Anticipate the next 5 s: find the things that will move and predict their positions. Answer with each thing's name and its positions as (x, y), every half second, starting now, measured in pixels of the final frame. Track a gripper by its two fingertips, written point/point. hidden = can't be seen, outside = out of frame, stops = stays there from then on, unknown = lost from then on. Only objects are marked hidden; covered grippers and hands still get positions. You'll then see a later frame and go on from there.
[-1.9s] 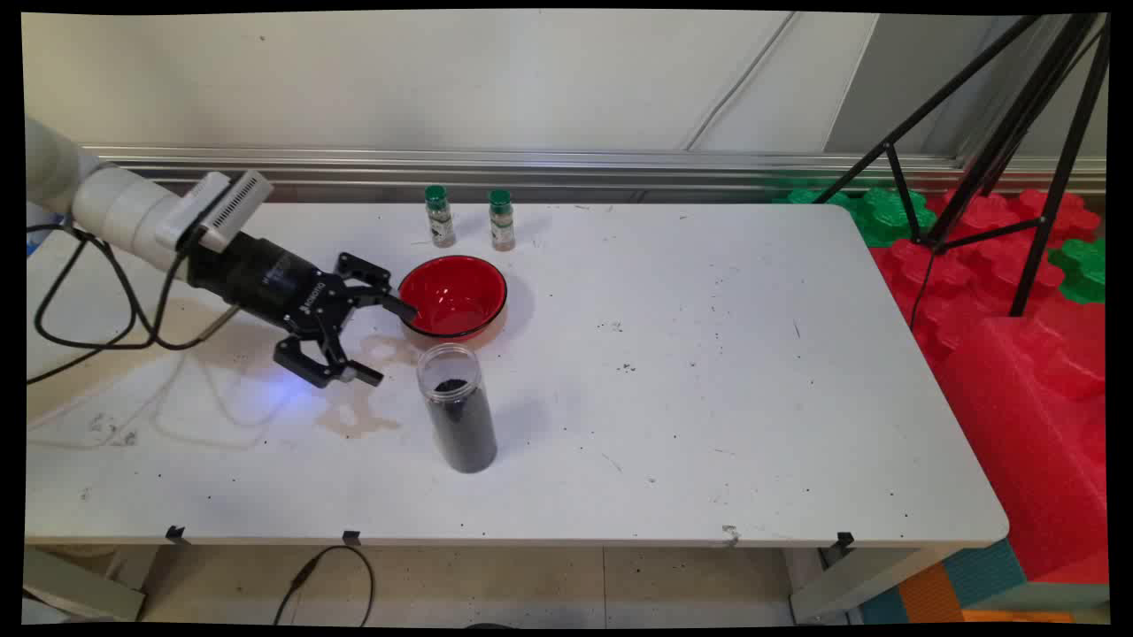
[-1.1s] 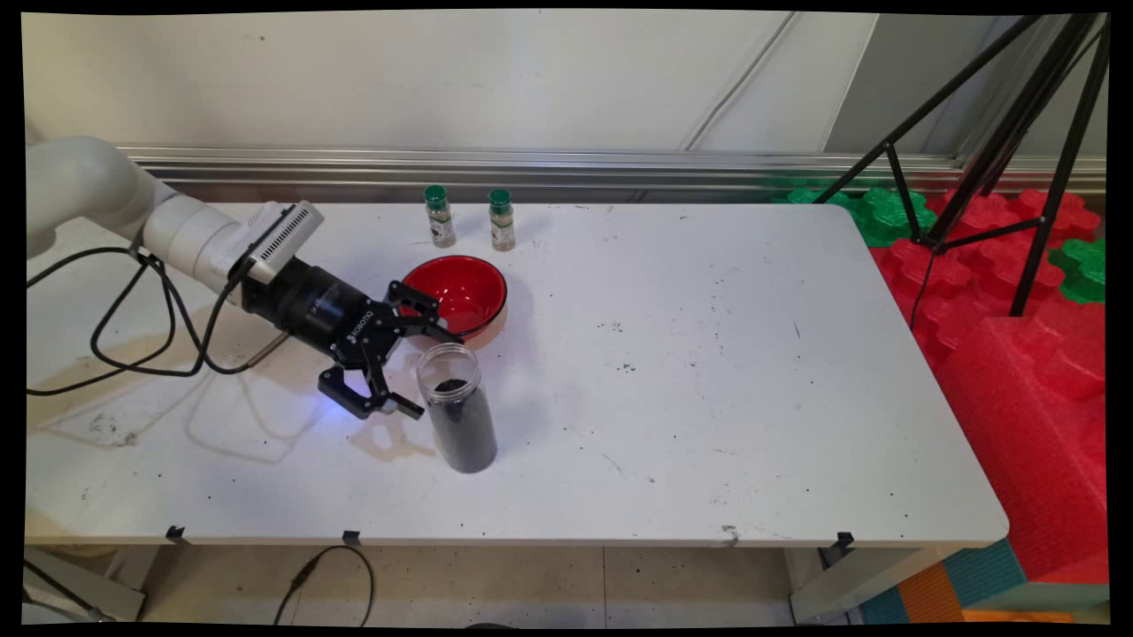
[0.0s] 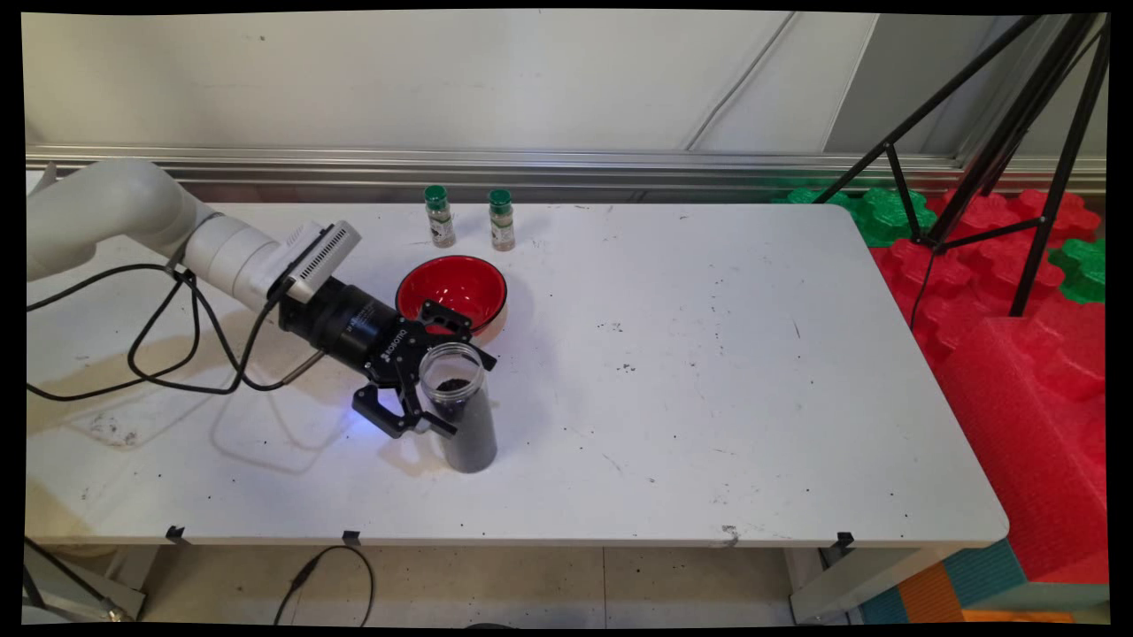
clear plastic jar of dark grains: (460, 409) (466, 409) (469, 407) (471, 407) (472, 404) (471, 401) (475, 382) (482, 351) (486, 306) (485, 251) (484, 197)
black two-finger gripper: (453, 432)/(496, 363) (466, 432)/(503, 366) (473, 435)/(506, 370) (474, 440)/(506, 376) (484, 431)/(499, 385) (485, 427)/(498, 383) (489, 407)/(501, 363) (497, 376)/(505, 333) (505, 330)/(509, 288) (505, 273)/(505, 234) (506, 216)/(502, 181)

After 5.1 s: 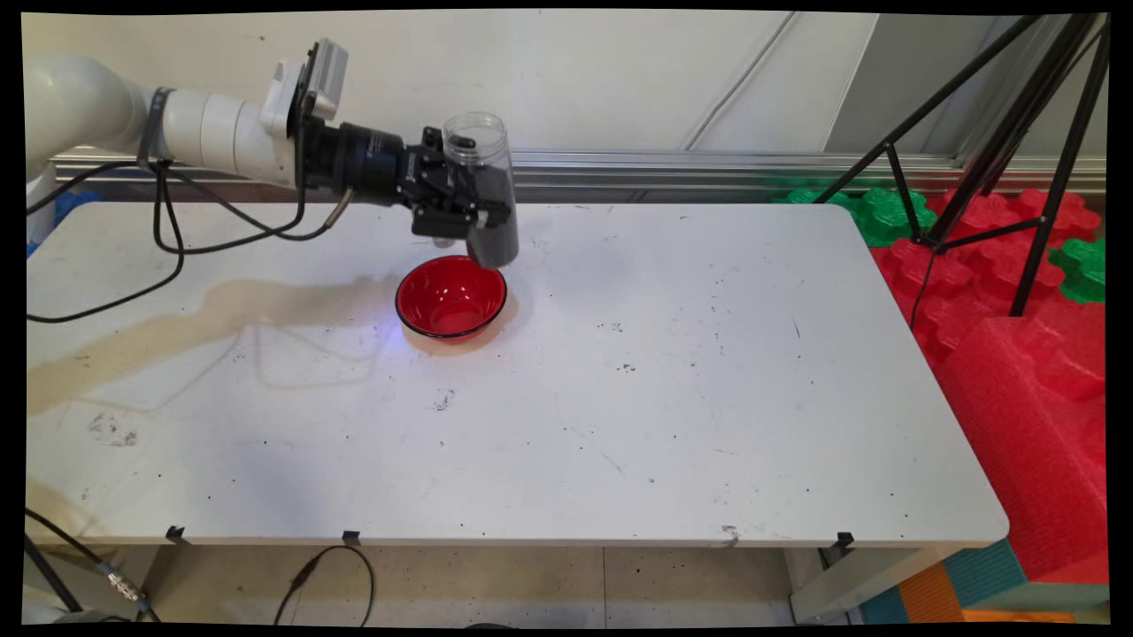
clear plastic jar of dark grains: (483, 189) (477, 159) (470, 144) (463, 136) (457, 134) (454, 140) (452, 150) (451, 160) (448, 170) (445, 179) (443, 185)
black two-finger gripper: (506, 209)/(501, 173) (500, 177)/(494, 142) (493, 163)/(488, 124) (486, 156)/(483, 116) (482, 157)/(480, 113) (478, 164)/(477, 120) (475, 173)/(476, 130) (471, 180)/(475, 142) (467, 187)/(473, 154) (462, 195)/(470, 167) (460, 199)/(468, 178)

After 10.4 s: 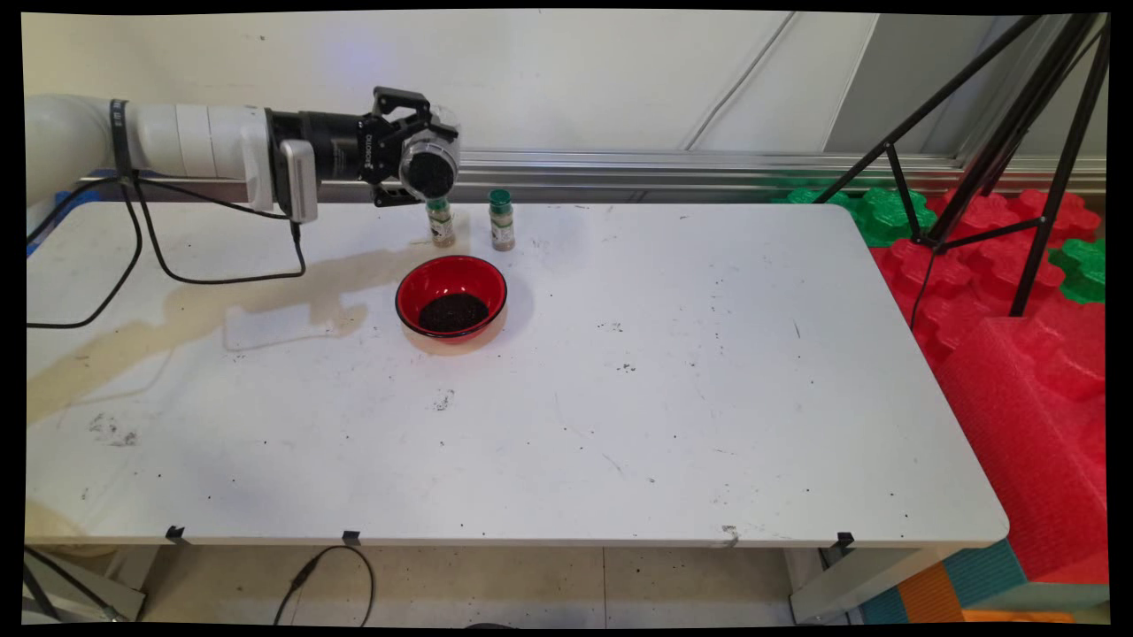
clear plastic jar of dark grains: (430, 154) (429, 138) (430, 127) (433, 126) (437, 131) (442, 140) (450, 167) (457, 194) (471, 232) (491, 277) (508, 320)
black two-finger gripper: (453, 175)/(459, 134) (455, 164)/(457, 118) (459, 156)/(457, 106) (463, 155)/(457, 104) (466, 161)/(461, 113) (470, 173)/(467, 128) (476, 198)/(475, 155) (481, 224)/(483, 182) (493, 262)/(499, 220) (510, 307)/(518, 265) (524, 350)/(533, 308)

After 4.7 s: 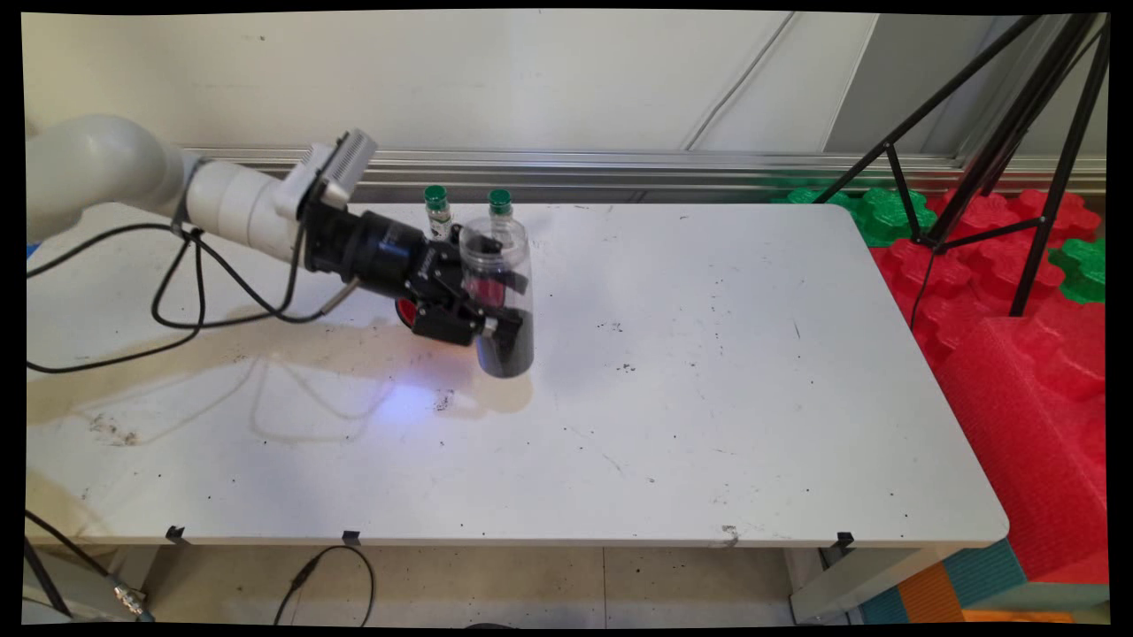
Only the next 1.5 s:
clear plastic jar of dark grains: (499, 297) (512, 336) (515, 363) (515, 375)
black two-finger gripper: (517, 327)/(526, 285) (528, 366)/(537, 324) (530, 391)/(539, 350) (528, 402)/(536, 361)

